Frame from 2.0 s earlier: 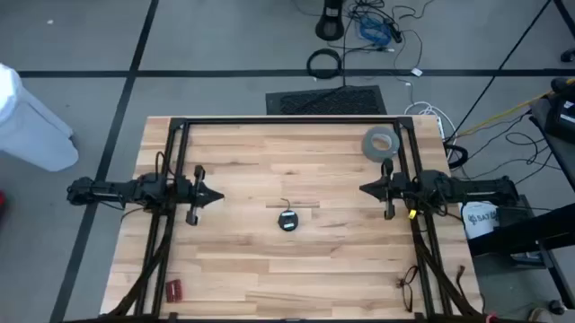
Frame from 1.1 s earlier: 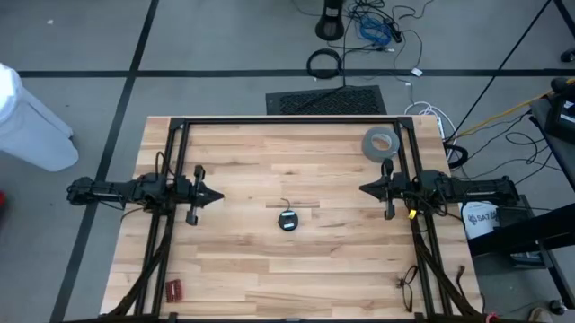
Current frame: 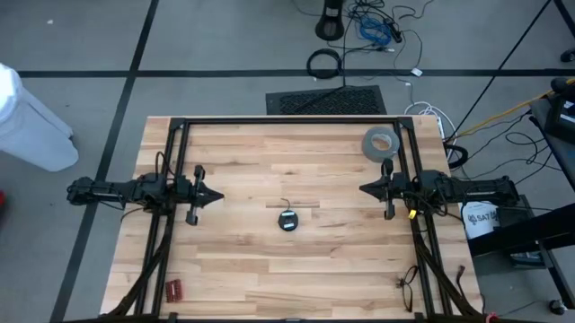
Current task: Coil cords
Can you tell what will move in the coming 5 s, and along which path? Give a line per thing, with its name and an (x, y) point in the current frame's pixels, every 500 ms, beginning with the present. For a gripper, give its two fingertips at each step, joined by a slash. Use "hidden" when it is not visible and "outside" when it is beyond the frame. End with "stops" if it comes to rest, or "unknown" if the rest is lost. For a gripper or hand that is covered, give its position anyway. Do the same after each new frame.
robot's right gripper: (359, 188)/(359, 188) (359, 188)/(359, 188) (359, 188)/(359, 188) (359, 188)/(359, 188) (359, 188)/(359, 188) (359, 188)/(359, 188) (359, 188)/(359, 188) (359, 188)/(359, 188) (360, 187)/(360, 187) (371, 174)/(371, 174) (368, 161)/(368, 161)

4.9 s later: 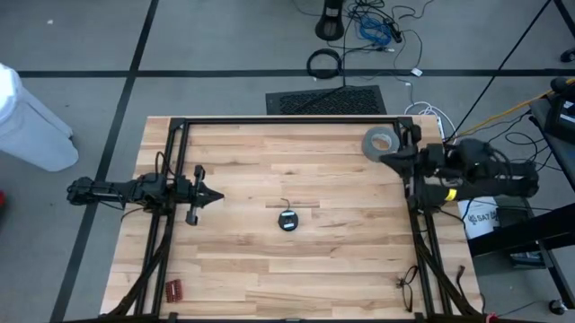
robot's right gripper: (375, 159)/(375, 159) (340, 182)/(340, 182) (329, 194)/(329, 194) (316, 206)/(316, 206) (301, 225)/(300, 221) (300, 227)/(297, 218) (300, 223)/(297, 214) (293, 224)/(289, 217) (295, 222)/(292, 216) (294, 221)/(293, 218) (288, 224)/(288, 224)

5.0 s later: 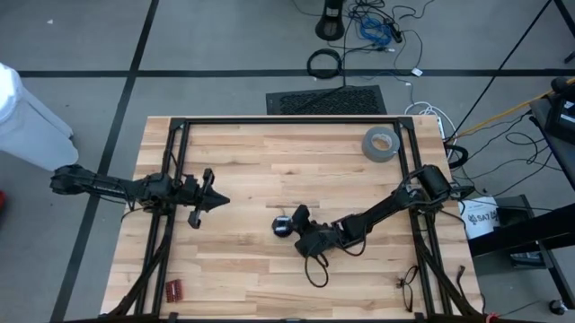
black spool of thin wire: (282, 226) (278, 225) (284, 239) (288, 243) (288, 243) (288, 243) (288, 243) (288, 243) (287, 240) stops
robot's left gripper: (231, 202)/(230, 203) (232, 210)/(232, 212) (254, 230)/(254, 231) (275, 224)/(273, 234) (275, 234)/(273, 245) (276, 228)/(275, 240) (280, 232)/(279, 244) (282, 231)/(281, 242) (281, 227)/(281, 238) (281, 229)/(281, 236) (281, 232)/(281, 233)
robot's right gripper: (288, 224)/(288, 224) (282, 223)/(282, 223) (291, 234)/(291, 234) stops

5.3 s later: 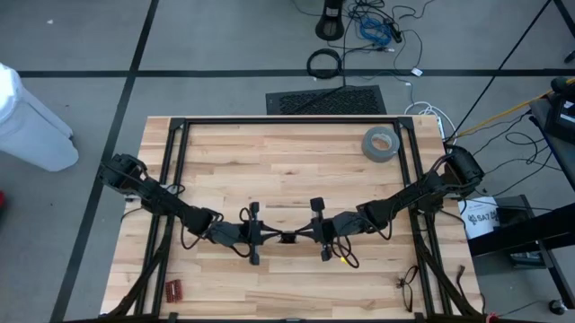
black spool of thin wire: (287, 237) (286, 226) (284, 210) (287, 208) (287, 210) (287, 212) (287, 214) (284, 212) (283, 218) stops
robot's left gripper: (281, 232)/(281, 232) (278, 225)/(278, 225) (275, 209)/(275, 209) (277, 209)/(277, 209) (277, 211)/(277, 211) (278, 213)/(278, 213) (277, 213)/(277, 213) (275, 211)/(275, 211) (273, 216)/(273, 216) (271, 222)/(271, 223) (270, 229)/(270, 229)
robot's right gripper: (295, 232)/(295, 232) (297, 221)/(297, 220) (296, 216)/(298, 209) (286, 221)/(288, 213) (285, 224)/(287, 216) (285, 224)/(285, 220) (285, 227)/(285, 227) (285, 237)/(285, 237) (295, 229)/(295, 229) (308, 217)/(308, 217) (302, 218)/(302, 218)

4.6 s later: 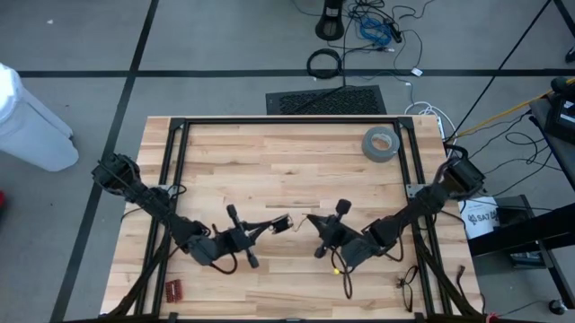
black spool of thin wire: (281, 223) (281, 220) (282, 217) (282, 215) (282, 218) (275, 219) (261, 211) (256, 205) (253, 208) (248, 214) (242, 219)
robot's left gripper: (271, 224)/(271, 224) (270, 227)/(270, 228) (272, 215)/(272, 215) (272, 214)/(272, 214) (273, 217)/(273, 217) (266, 220)/(266, 220) (249, 210)/(249, 210) (245, 203)/(245, 204) (242, 208)/(242, 208) (233, 217)/(233, 217) (228, 220)/(228, 221)
robot's right gripper: (308, 215)/(308, 215) (301, 221)/(301, 221) (295, 228)/(295, 228) (293, 244)/(293, 244) (301, 235)/(301, 235) (308, 222)/(308, 222) (307, 222)/(307, 222) (304, 226)/(304, 226) (305, 227)/(305, 227) stops

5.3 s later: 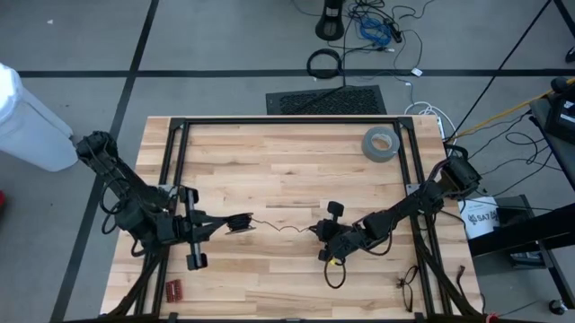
black spool of thin wire: (239, 223) (243, 216) (249, 209) (257, 207) (266, 208) stops
robot's left gripper: (228, 220)/(228, 220) (232, 211)/(232, 211) (238, 208)/(238, 208) (248, 207)/(248, 207) (255, 207)/(255, 207) (255, 209)/(256, 209) (256, 209)/(256, 209) (256, 209)/(256, 209) (256, 209)/(256, 209) (256, 210)/(256, 210) (257, 202)/(257, 202)
robot's right gripper: (310, 228)/(310, 228) (298, 222)/(300, 218) (286, 220)/(291, 207) (266, 225)/(270, 210) (269, 223)/(273, 208) (263, 226)/(265, 216) (262, 225)/(263, 219) (267, 224)/(270, 216) (264, 218)/(267, 210) (266, 218)/(266, 218) (257, 231)/(257, 231)

